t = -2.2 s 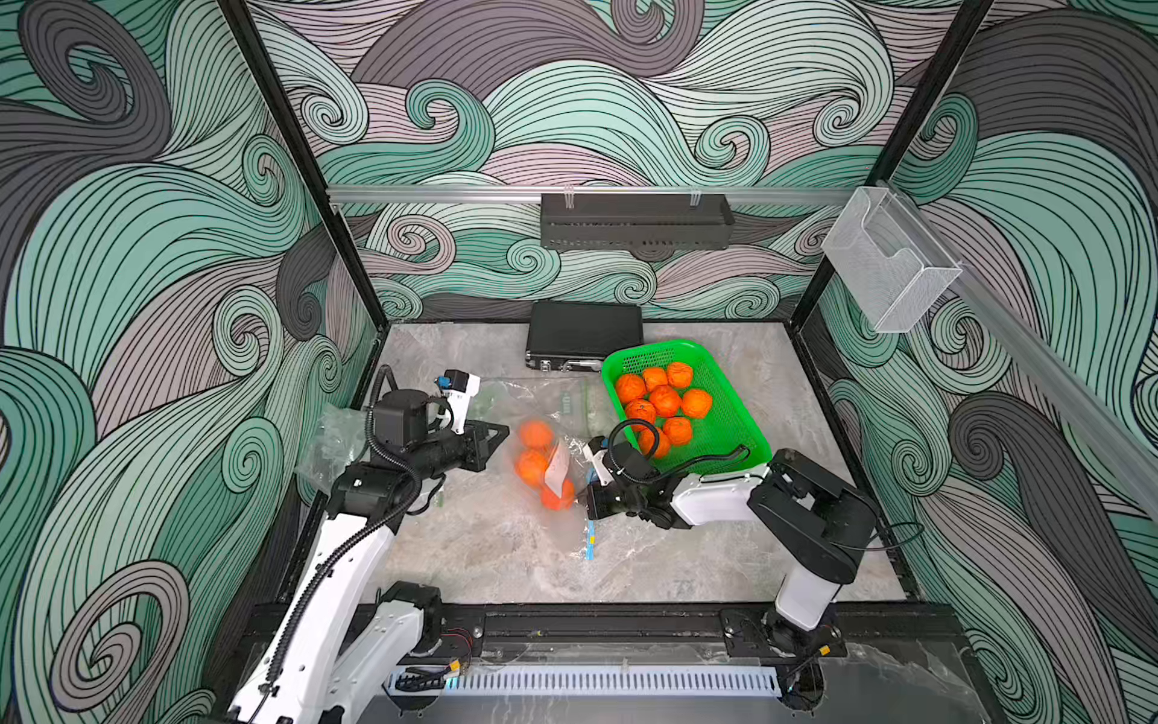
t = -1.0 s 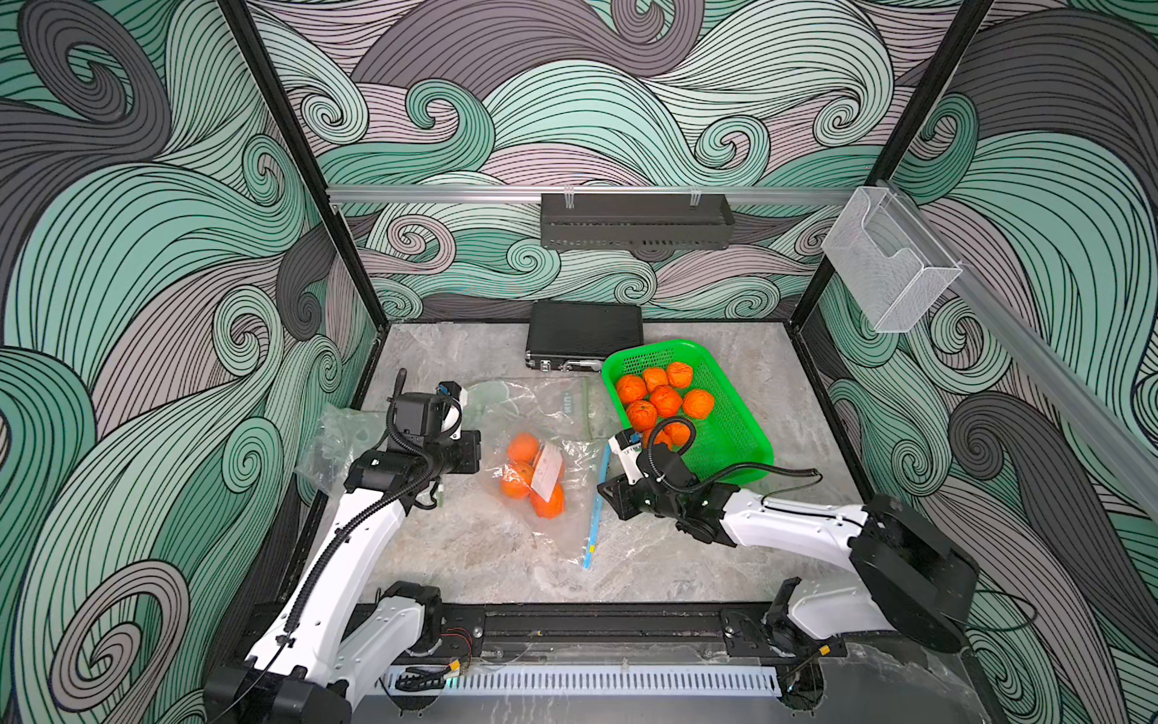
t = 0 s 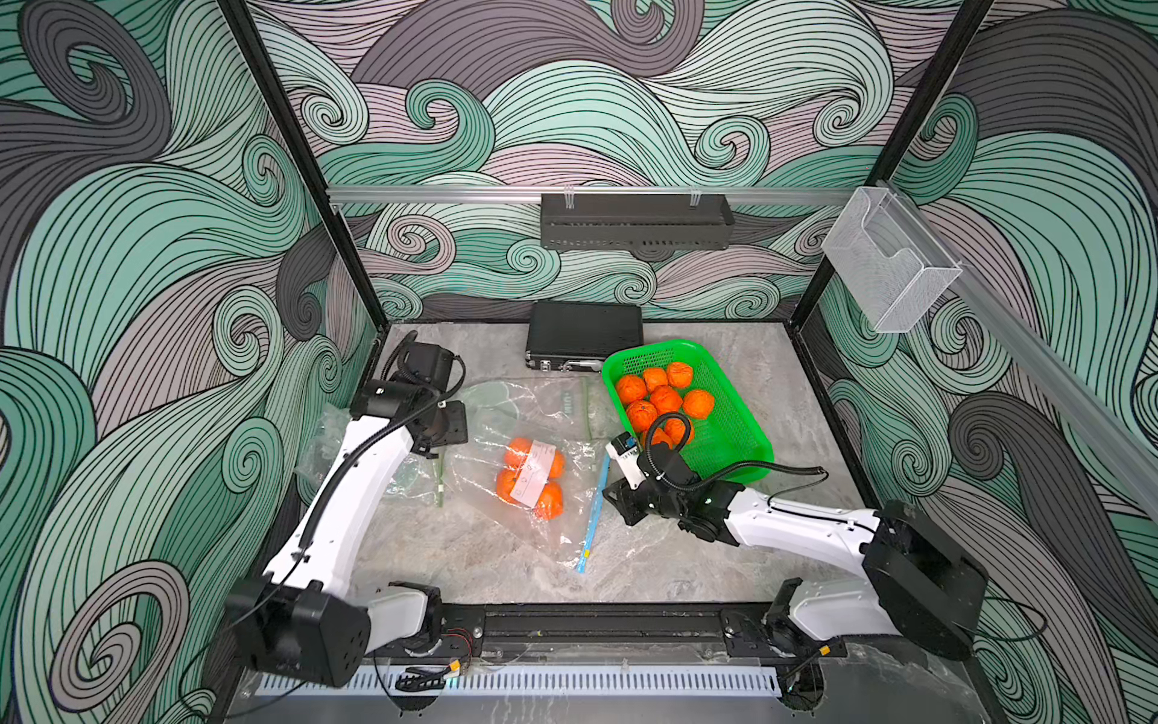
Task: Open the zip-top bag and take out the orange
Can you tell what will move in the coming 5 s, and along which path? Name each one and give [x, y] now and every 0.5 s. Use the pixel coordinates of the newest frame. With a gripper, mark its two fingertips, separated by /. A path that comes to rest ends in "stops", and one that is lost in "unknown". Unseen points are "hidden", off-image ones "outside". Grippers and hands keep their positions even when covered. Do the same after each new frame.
robot's left gripper: [429, 435]/[461, 430] [503, 453]/[504, 453] [501, 466]/[502, 466] stops
robot's right gripper: [603, 493]/[611, 489] [603, 488]/[611, 483] [602, 502]/[611, 496] [588, 492]/[591, 488] [580, 490]/[583, 486] [632, 474]/[666, 450] [621, 482]/[628, 473] [606, 492]/[608, 488] [587, 488]/[588, 486] stops

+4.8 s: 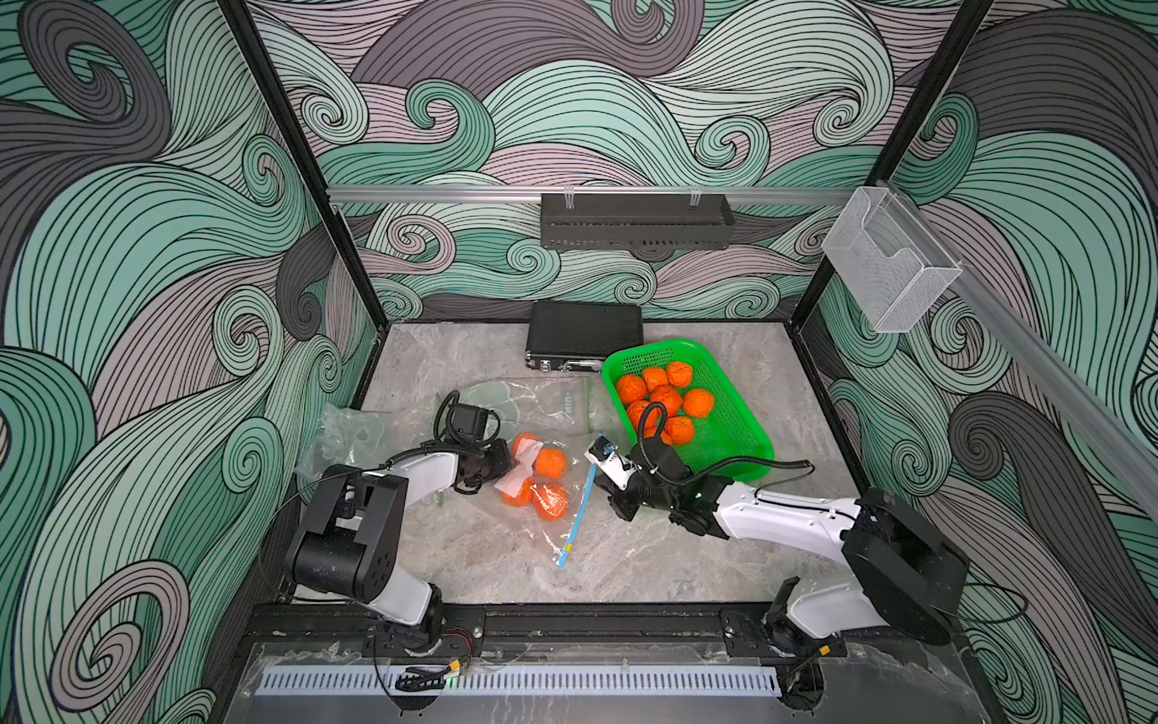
orange: [550, 501] [550, 501] [548, 503] [544, 503] [555, 504] [577, 494] [598, 484] [666, 437] [694, 425] [709, 425] [709, 425]
robot's right gripper: [595, 483]/[596, 482] [581, 485]/[582, 483] [559, 530]/[568, 500] [538, 523]/[549, 487] [548, 521]/[559, 494] [563, 506]/[576, 481] [586, 492]/[602, 471] [649, 430]/[672, 421] [704, 414]/[730, 418] stops

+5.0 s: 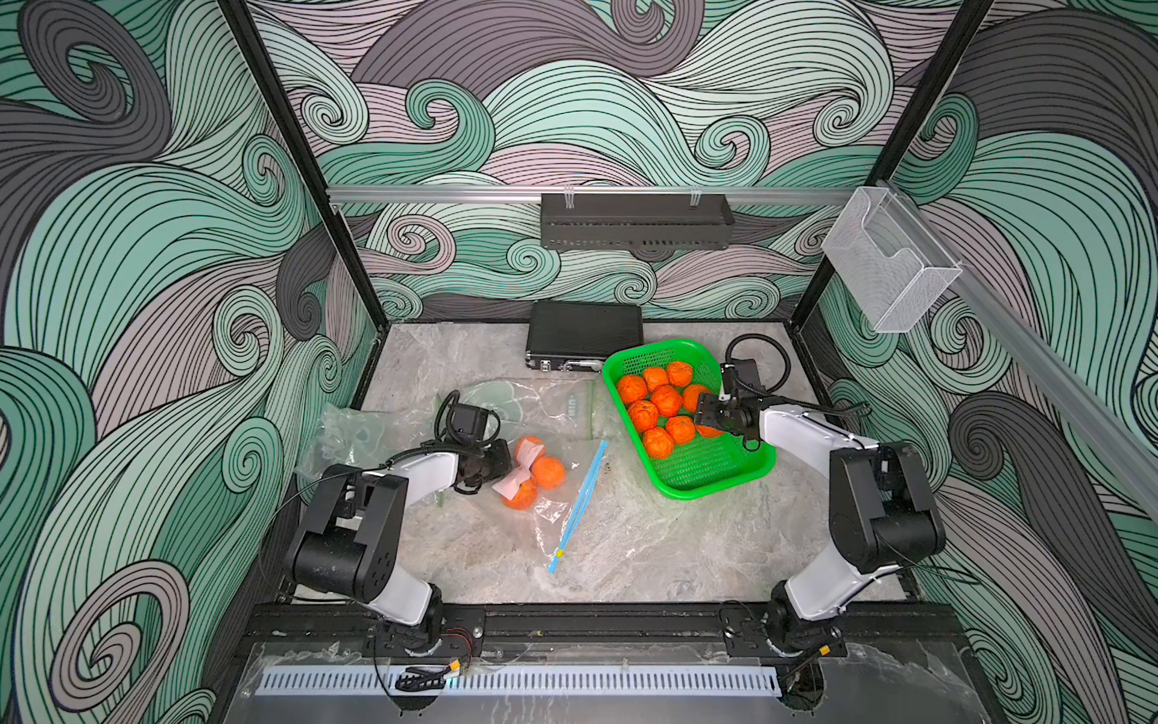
robot's right gripper: [699, 410]/[729, 417] [699, 409]/[731, 417] [689, 403]/[719, 406] [636, 479]/[655, 470] [603, 495]/[613, 488] [590, 496]/[594, 493] [575, 495]/[580, 491] [565, 497]/[575, 488] [550, 492]/[570, 472] [537, 476]/[560, 456] [538, 476]/[555, 462]

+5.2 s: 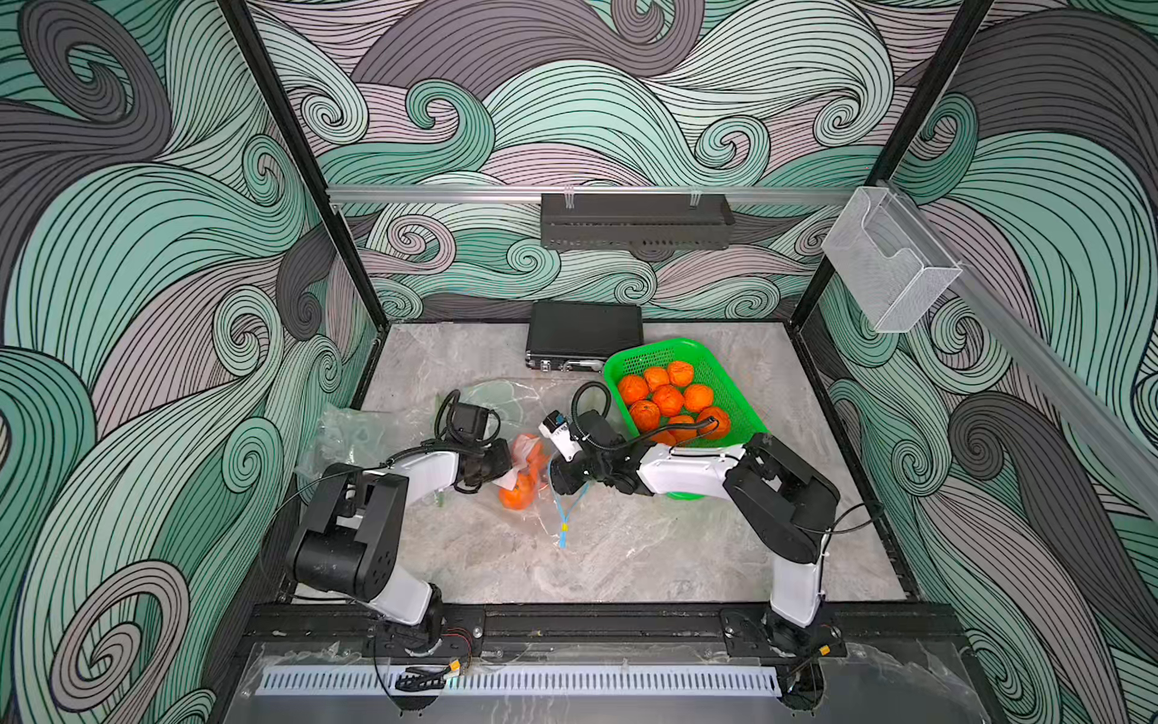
orange: [543, 469] [564, 478] [601, 469] [655, 450] [683, 452] [680, 460] [678, 468] [675, 474] hidden hidden hidden
robot's right gripper: [540, 476]/[555, 463] [563, 489]/[578, 475] [591, 481]/[606, 466] [663, 442]/[684, 435] [674, 469]/[694, 467] [666, 472]/[686, 470] [660, 471]/[687, 468] [664, 469]/[693, 466] [673, 445]/[689, 443] [605, 494]/[609, 490] [589, 489]/[590, 488]

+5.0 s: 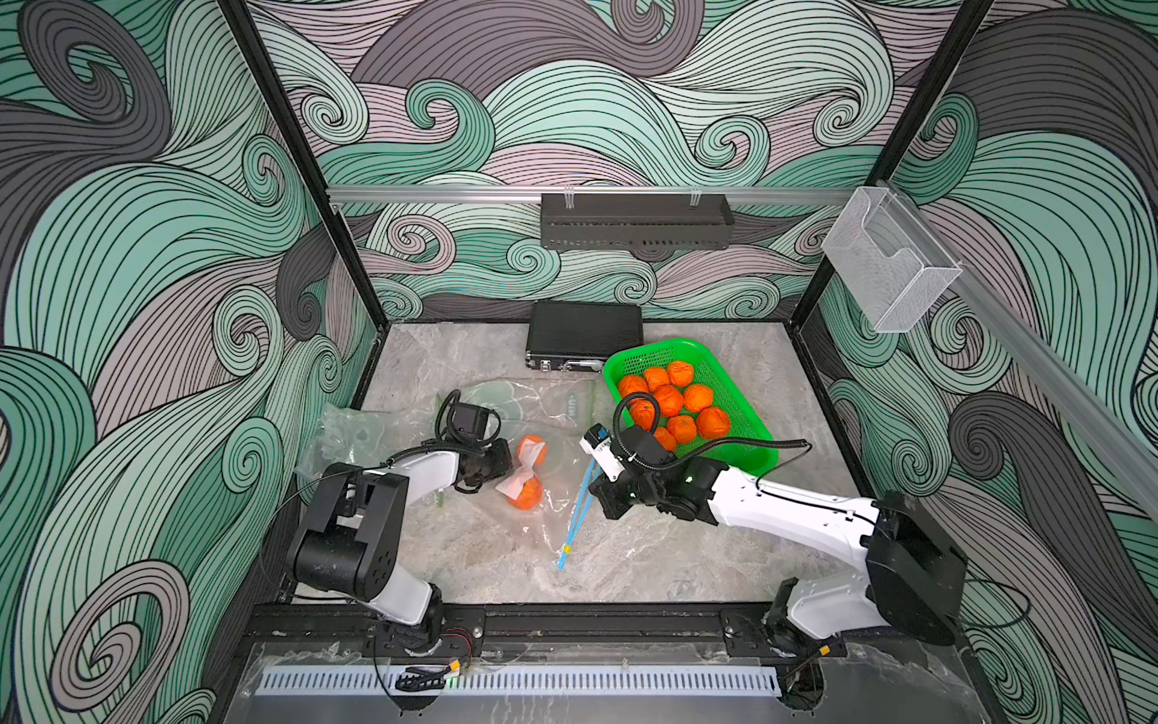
orange: [525, 491] [525, 491] [525, 491] [522, 490] [518, 489] [514, 489] [517, 493] [548, 494] [569, 484] [590, 476] [627, 459]
robot's right gripper: [590, 489]/[591, 488] [573, 487]/[577, 484] [556, 492]/[564, 482] [543, 495]/[555, 476] [528, 502]/[540, 475] [513, 508]/[526, 475] [513, 507]/[523, 483] [548, 508]/[561, 484] [566, 498]/[581, 476] [585, 493]/[603, 471] [610, 474]/[631, 455]

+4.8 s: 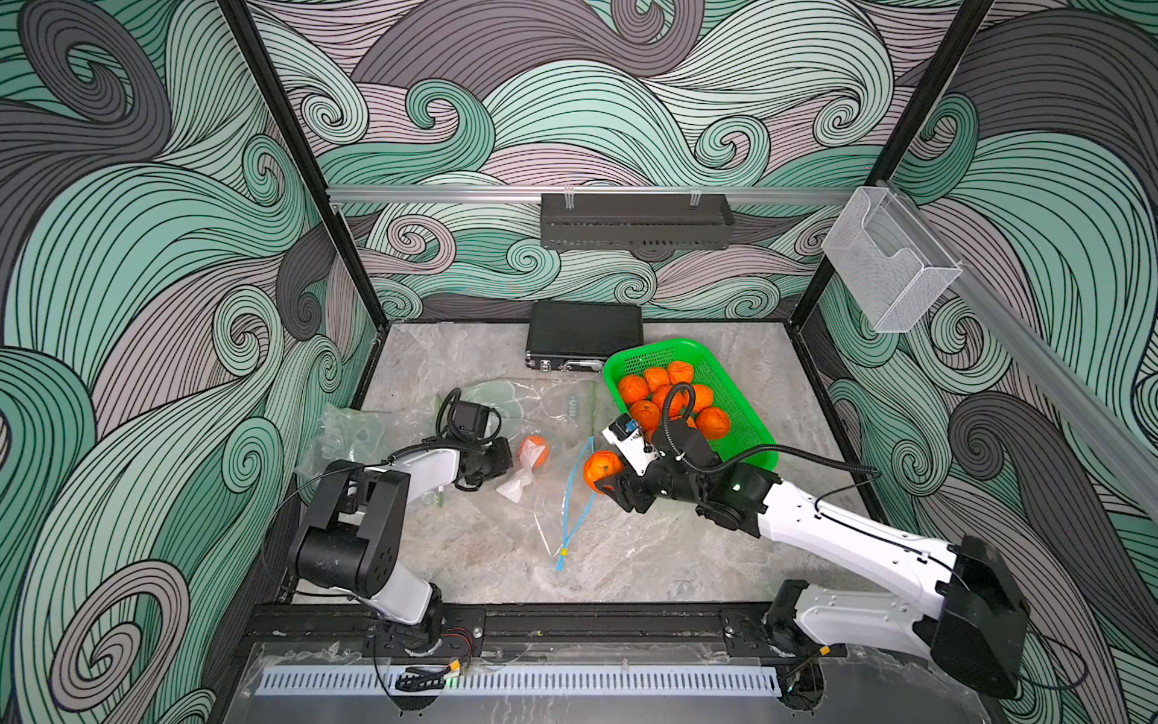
orange: [603, 471] [663, 442] [701, 437] [709, 456] [705, 463] [702, 463] [705, 466] [706, 467] hidden hidden hidden
robot's right gripper: [598, 483]/[617, 462] [641, 446]/[665, 434] [700, 434]/[730, 434] [697, 454]/[726, 456] [688, 457]/[717, 459] [683, 455]/[717, 458] [683, 454]/[720, 458] [690, 444]/[727, 447] [656, 447]/[668, 442] [594, 504]/[598, 499] [573, 493]/[578, 487]

